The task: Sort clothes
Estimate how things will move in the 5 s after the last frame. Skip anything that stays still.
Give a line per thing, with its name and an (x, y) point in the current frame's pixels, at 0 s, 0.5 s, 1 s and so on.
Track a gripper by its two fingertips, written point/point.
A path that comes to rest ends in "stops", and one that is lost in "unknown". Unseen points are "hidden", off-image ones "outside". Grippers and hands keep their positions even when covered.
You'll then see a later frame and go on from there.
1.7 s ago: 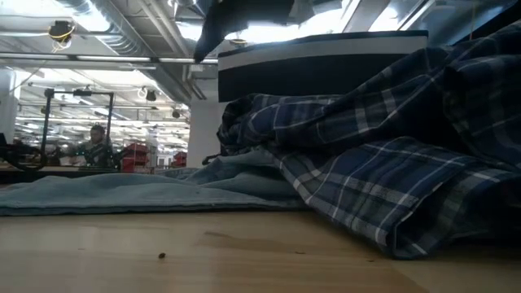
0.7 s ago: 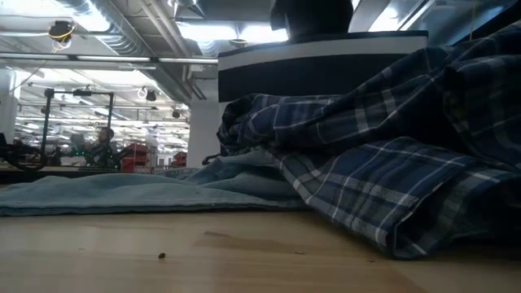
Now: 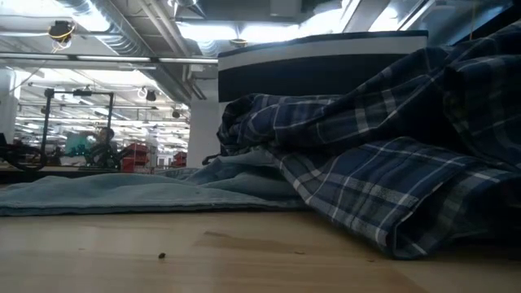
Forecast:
blue plaid shirt: (403, 145) (403, 145) (403, 145) (403, 145) (405, 148) (409, 153) (410, 154) (411, 155) (413, 151) (444, 138) (500, 108)
right gripper: outside outside (341, 21)/(366, 26) (333, 68)/(359, 75) (369, 86)/(391, 92) (436, 85)/(448, 88) outside outside (312, 52)/(325, 49) (391, 48)/(401, 50) outside

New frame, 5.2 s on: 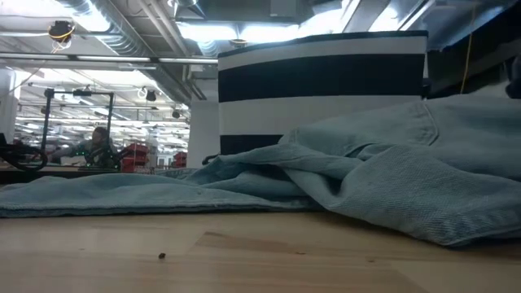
blue plaid shirt: (519, 94) (519, 130) hidden hidden hidden hidden hidden hidden hidden hidden hidden
light blue jeans: (322, 175) (322, 175) (309, 165) (296, 155) (285, 146) (285, 146) (285, 146) (288, 147) (306, 150) (313, 154) (313, 155)

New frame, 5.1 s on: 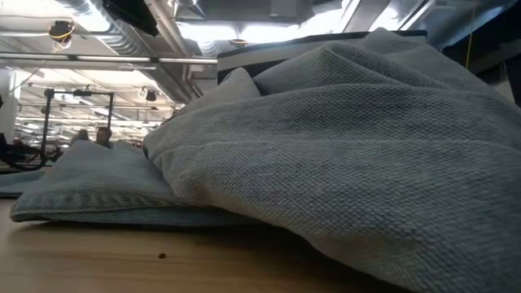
light blue jeans: (313, 155) (313, 155) (313, 155) (313, 155) (313, 155) (313, 155) (313, 157) (287, 162) (268, 164) (265, 164) (261, 164)
left gripper: (153, 36)/(159, 33) (153, 36)/(159, 33) (153, 36)/(159, 33) (153, 36)/(159, 33) (152, 37)/(158, 34) (149, 53)/(155, 49) (149, 63)/(154, 60) (150, 63)/(156, 60) (157, 86)/(163, 83) (164, 113)/(180, 106) (169, 129)/(198, 116)
right gripper: outside outside outside (403, 45)/(444, 63) (407, 16)/(448, 12) (415, 27)/(450, 21) (404, 62)/(422, 62) (366, 86)/(377, 94) (347, 91)/(358, 100) (343, 91)/(354, 101) (340, 94)/(355, 105)

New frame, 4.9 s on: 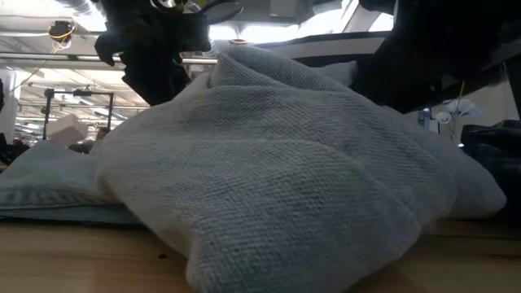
light blue jeans: (262, 164) (259, 164) (262, 163) (247, 159) (232, 155) (229, 155) (227, 156) (224, 156) (216, 160) (209, 164) (201, 138)
left gripper: (169, 129)/(199, 116) (169, 129)/(196, 117) (173, 127)/(187, 122) (170, 125)/(181, 121) (167, 124)/(175, 120) (166, 122)/(174, 119) (164, 120)/(172, 117) (163, 118)/(171, 115) (170, 111)/(179, 107) (178, 105)/(187, 100) (184, 48)/(193, 44)
right gripper: (339, 91)/(350, 101) (344, 104)/(376, 122) (358, 80)/(374, 91) (360, 64)/(374, 74) (362, 49)/(374, 57) (332, 52)/(349, 62) (303, 55)/(323, 67) (273, 59)/(297, 72) (274, 84)/(292, 96) (275, 110)/(286, 120) (247, 62)/(258, 72)

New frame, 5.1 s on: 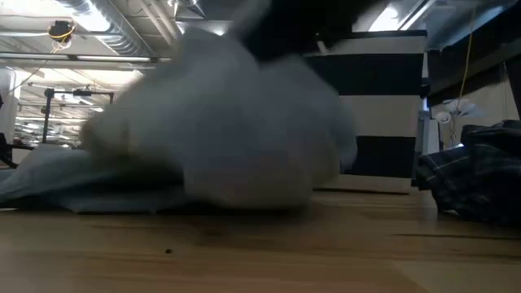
light blue jeans: (199, 132) (193, 89) (180, 82) (248, 90) (262, 102) (262, 104) (259, 103) (256, 103) (256, 103) (256, 103) (242, 96)
right gripper: (240, 49)/(251, 59) outside outside outside (305, 34)/(317, 37) outside outside outside outside (322, 133)/(334, 137) outside

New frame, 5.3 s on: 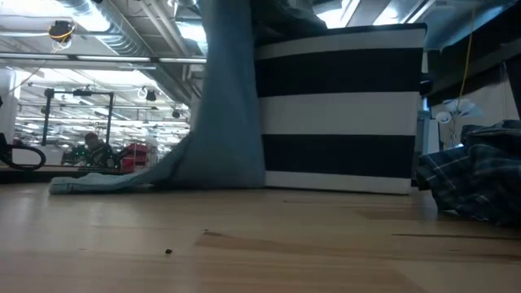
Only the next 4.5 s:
light blue jeans: (232, 91) (231, 102) (230, 112) (230, 111) (230, 110) (218, 100) (204, 88) (190, 76) (205, 83) (212, 92)
right gripper: outside outside (283, 39)/(300, 42) (290, 31)/(303, 30) (297, 23)/(307, 17) (267, 30)/(277, 26) (228, 40)/(239, 40) (189, 51)/(201, 54) outside (280, 26)/(296, 21)

